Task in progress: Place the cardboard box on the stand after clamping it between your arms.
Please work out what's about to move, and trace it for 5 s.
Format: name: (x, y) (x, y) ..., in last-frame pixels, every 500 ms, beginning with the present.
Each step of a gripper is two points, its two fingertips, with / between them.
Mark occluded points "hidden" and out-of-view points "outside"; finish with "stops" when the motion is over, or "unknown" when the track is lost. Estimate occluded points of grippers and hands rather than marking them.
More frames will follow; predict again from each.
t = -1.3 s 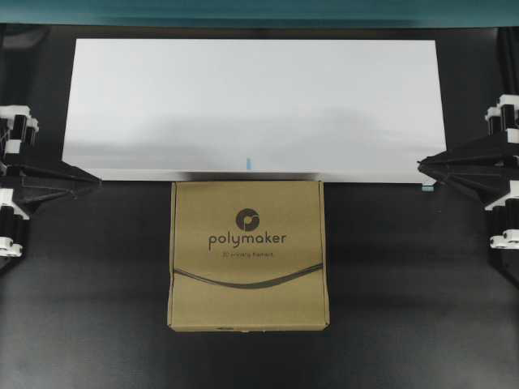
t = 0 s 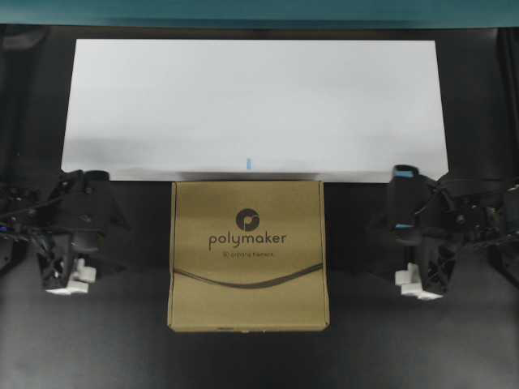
brown Polymaker cardboard box: (249, 255) (248, 255) (248, 255) (250, 255) (250, 245) (248, 219) (249, 177) (249, 148) (249, 129) (248, 112) (246, 100)
robot's left gripper: (140, 223)/(134, 270) (161, 233)/(155, 280) (188, 237)/(182, 284) (197, 237)/(191, 283) (193, 221)/(187, 271) (189, 187)/(185, 241) (191, 144)/(190, 195) (191, 121)/(193, 170) (188, 94)/(192, 143) (187, 82)/(191, 130) (179, 60)/(188, 106)
robot's right gripper: (363, 279)/(362, 230) (339, 283)/(339, 235) (313, 285)/(314, 237) (314, 285)/(316, 237) (320, 279)/(321, 227) (322, 255)/(323, 200) (312, 210)/(316, 158) (309, 183)/(315, 132) (308, 158)/(314, 108) (306, 139)/(312, 88) (303, 127)/(309, 77)

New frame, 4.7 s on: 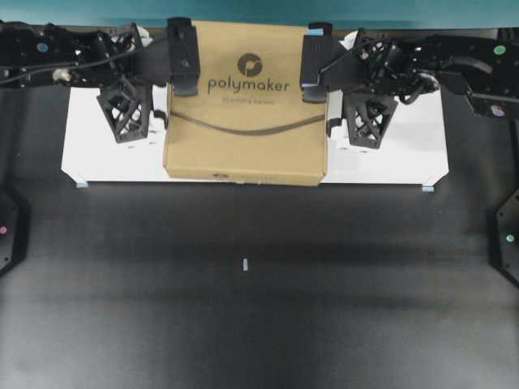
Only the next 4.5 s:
robot's left gripper: (185, 74)/(190, 122) (177, 61)/(187, 107) (178, 61)/(186, 108) (149, 56)/(160, 104) (98, 80)/(111, 134) (59, 104)/(66, 162) (53, 125)/(52, 187) (42, 124)/(39, 186) (42, 125)/(40, 186) unknown
robot's right gripper: (305, 136)/(310, 86) (305, 120)/(310, 71) (310, 114)/(314, 64) (335, 114)/(341, 64) (359, 120)/(375, 69) (388, 176)/(395, 119) (486, 196)/(478, 131) (513, 265)/(483, 202) (492, 214)/(483, 154) unknown

